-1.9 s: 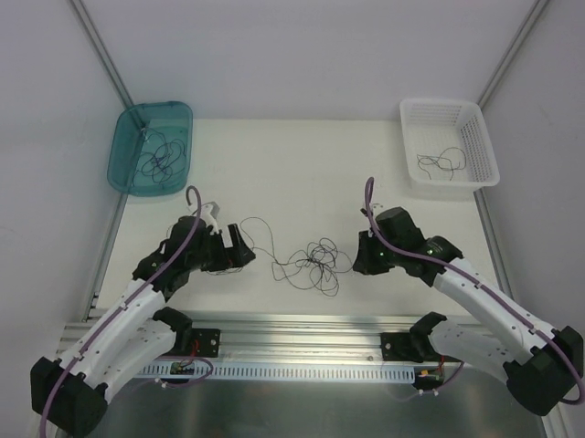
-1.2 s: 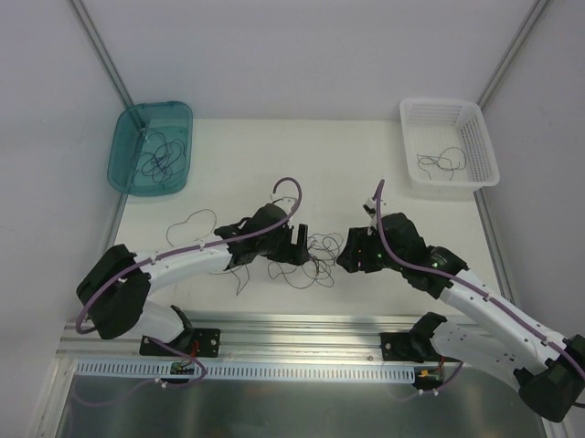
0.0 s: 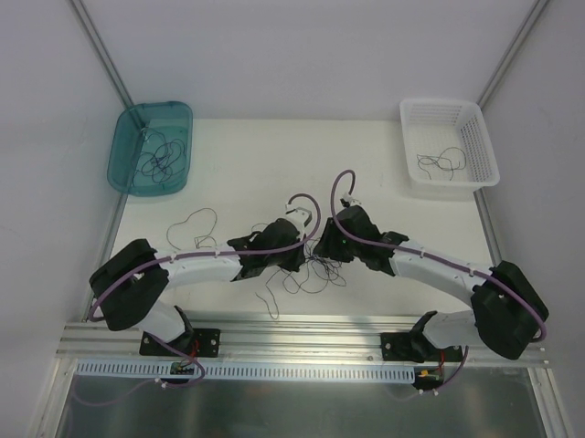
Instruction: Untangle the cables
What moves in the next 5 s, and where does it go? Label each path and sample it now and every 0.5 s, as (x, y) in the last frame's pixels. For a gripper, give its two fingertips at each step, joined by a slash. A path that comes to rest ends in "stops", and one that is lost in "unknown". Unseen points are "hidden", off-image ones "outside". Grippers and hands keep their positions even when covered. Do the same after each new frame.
thin dark cable: (316, 265) (306, 245) (330, 218) (378, 188) (421, 178) (374, 216) (338, 246) (329, 257) (328, 259) (325, 257) (321, 255)
thin dark cable: (308, 267) (283, 255) (258, 250) (234, 250) (231, 246) stops
thin dark cable: (284, 278) (266, 269) (244, 264) (218, 262) (223, 271) stops
thin dark cable: (231, 243) (224, 239) (218, 238) (212, 239) stops
robot's left gripper: (304, 259)/(305, 259) (293, 252)/(294, 252) (232, 223)/(233, 223) (211, 240)/(212, 240) (212, 257)/(229, 253) (244, 235)/(269, 241) (274, 236)/(299, 246) (290, 248)/(318, 246) (295, 261)/(320, 258) (308, 258)/(311, 258) (297, 250)/(298, 250)
robot's right gripper: (314, 250)/(325, 253) (324, 248)/(324, 248) (400, 216)/(400, 216) (451, 174)/(451, 174) (433, 156)/(433, 156) (382, 203)/(382, 203) (358, 243)/(358, 243) (355, 252)/(355, 252) (349, 258)/(349, 258) (345, 260)/(346, 260) (343, 256)/(368, 257)

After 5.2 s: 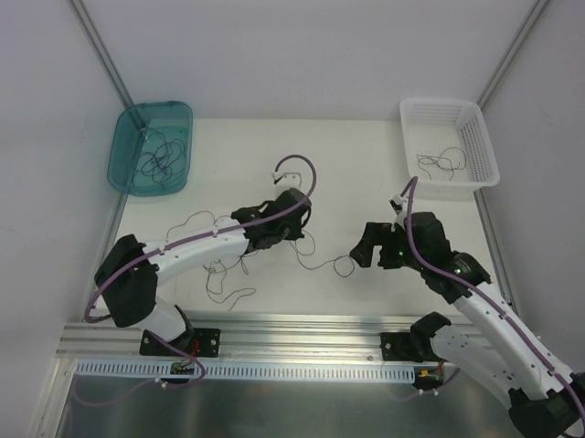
thin dark cable: (320, 255) (270, 205) (184, 138) (160, 145) (161, 154) stops
thin dark cable: (229, 245) (229, 245) (229, 245) (229, 245) (229, 245) (229, 245) (235, 245) (257, 253) (272, 254) (284, 252) (299, 250)
thin dark cable: (222, 270) (222, 270) (222, 270) (222, 270) (222, 270) (222, 270) (227, 272) (258, 281) (267, 283) (272, 283) (273, 283)
thin dark cable: (209, 237) (209, 237) (209, 237) (209, 237) (209, 237) (209, 237) (216, 239) (235, 250) (244, 254) (251, 255) (257, 255)
robot's left gripper: (296, 227)/(297, 227) (240, 138)/(241, 138) (132, 27)/(133, 26) (124, 74)/(125, 74) (119, 154)/(145, 140) (197, 214)/(225, 204) (220, 252)/(228, 250) (247, 263)/(248, 263) (268, 272)/(269, 272) (277, 271)/(278, 271) (266, 254)/(267, 254)
robot's right gripper: (352, 253)/(380, 251) (368, 257)/(396, 253) (365, 261)/(394, 257) (361, 269)/(389, 264) (358, 270)/(386, 266) (341, 276)/(367, 269) (310, 296)/(335, 284) (291, 284)/(316, 274) (278, 266)/(292, 264) (286, 272)/(290, 271) (345, 250)/(345, 250)

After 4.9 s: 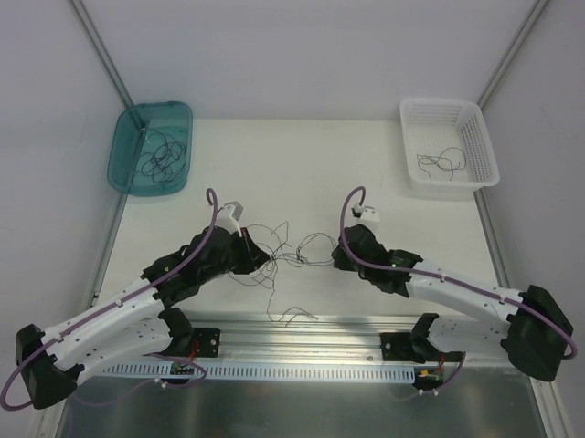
thin dark cable: (294, 250) (336, 231) (378, 209) (401, 215) (422, 227) (427, 180) (440, 125) (447, 147) (442, 153) (439, 157) (439, 157)
thin dark cable: (275, 283) (251, 277) (227, 271) (219, 267) (215, 263) stops
thin dark cable: (256, 255) (258, 253) (260, 250) (255, 248) (249, 245) stops
robot's left gripper: (268, 256)/(269, 256) (234, 242)/(235, 242) (208, 243)/(209, 243) (195, 226)/(195, 225) (209, 213)/(220, 210) (200, 207)/(231, 206) (198, 218)/(228, 218) (198, 220)/(228, 220) (198, 221)/(228, 221) (199, 229)/(229, 226) (198, 235)/(229, 231)
robot's right gripper: (334, 253)/(334, 253) (402, 244)/(402, 244) (444, 186)/(444, 186) (480, 140)/(480, 140) (437, 206)/(437, 206) (445, 147)/(445, 147) (471, 78)/(471, 78) (456, 111)/(479, 119) (361, 152)/(391, 152) (280, 234)/(298, 228) (260, 215)/(272, 212)

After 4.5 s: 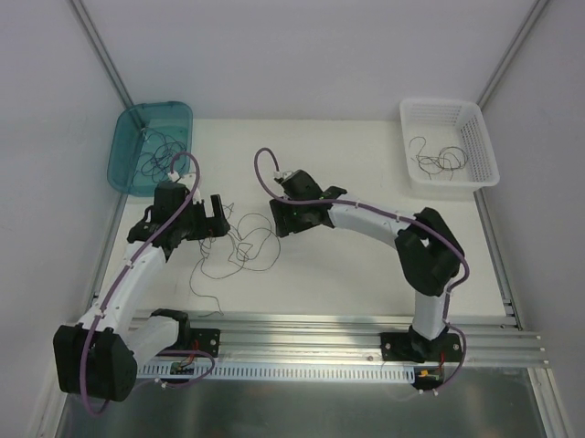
thin dark cable: (213, 261) (213, 261) (214, 261) (217, 263) (221, 265) (230, 261) (240, 258) (248, 255) stops
thin dark cable: (247, 244) (247, 243) (249, 243) (256, 244) (263, 245) (286, 248) (308, 251) (324, 254) stops
robot's left gripper: (199, 229)/(229, 226) (198, 235)/(229, 231) (201, 241)/(231, 236) (209, 244)/(233, 239) (222, 247)/(229, 245) (228, 247)/(228, 247) (237, 219)/(238, 219) (245, 221)/(245, 221) (249, 224)/(249, 224) stops
robot's right gripper: (279, 233)/(296, 227) (260, 216)/(271, 213) (272, 221)/(272, 221) (290, 202)/(290, 202) (297, 213)/(297, 213) (307, 215)/(307, 215) (383, 228)/(383, 228) (337, 235)/(352, 233) (276, 231)/(286, 227) (262, 241)/(268, 238) (259, 241)/(260, 241)

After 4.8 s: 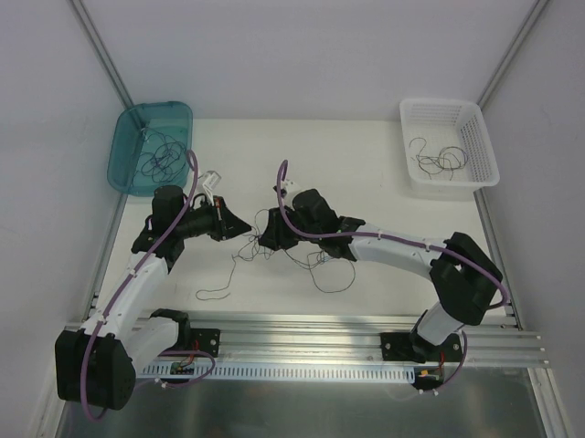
thin dark cable: (250, 256) (255, 251) (263, 249) (273, 246) (282, 233) (290, 216) (289, 223) (283, 240) (288, 260) (297, 259) (290, 255)
thin dark cable: (321, 256) (321, 256) (321, 256) (323, 257) (329, 258) (337, 258) (343, 258) (344, 258) (341, 260) stops
robot's left gripper: (251, 225)/(251, 225) (248, 225)/(255, 227) (256, 239)/(269, 247) (269, 248)/(270, 248) (243, 231)/(244, 231) (194, 216)/(195, 215) (152, 224)/(153, 224) (157, 229)/(161, 227) (192, 237)/(220, 232) (266, 231)/(286, 246) (313, 243)/(315, 244)
robot's right gripper: (259, 242)/(265, 239) (264, 242)/(264, 242) (272, 240)/(272, 240) (276, 244)/(276, 244) (338, 231)/(338, 231) (412, 233)/(412, 233) (429, 230)/(429, 230) (409, 234)/(409, 234) (362, 241)/(362, 241) (345, 238)/(345, 238) (342, 238)/(342, 238)

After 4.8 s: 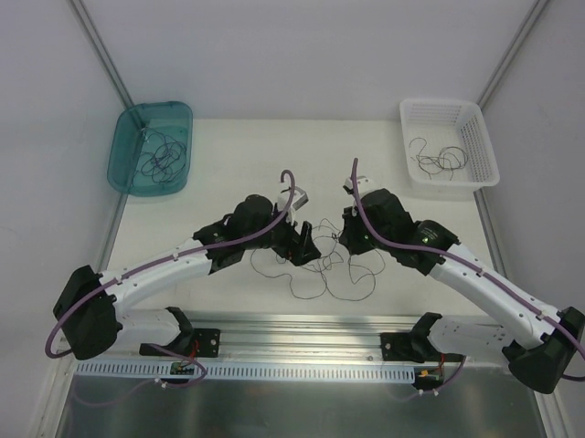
thin dark cable: (298, 260) (274, 246) (251, 234) (252, 239) (253, 239) (254, 240) (257, 241) (267, 245) (277, 254) (286, 257) (313, 224)
robot's left gripper: (302, 238)/(320, 252) (290, 226)/(291, 227) (239, 222)/(240, 222) (233, 240)/(248, 238) (225, 246)/(254, 236) (226, 248)/(252, 237) (242, 242)/(243, 241) (251, 230)/(252, 230) (261, 235)/(262, 234) (272, 239)/(272, 239) (258, 231)/(281, 231)
robot's right gripper: (341, 239)/(341, 239) (366, 232)/(366, 232) (393, 233)/(393, 233) (374, 245)/(389, 245) (364, 243)/(393, 239) (355, 254)/(383, 248) (335, 262)/(360, 254) (309, 255)/(331, 250) (284, 243)/(306, 244) (279, 241)/(286, 242) (294, 220)/(294, 220)

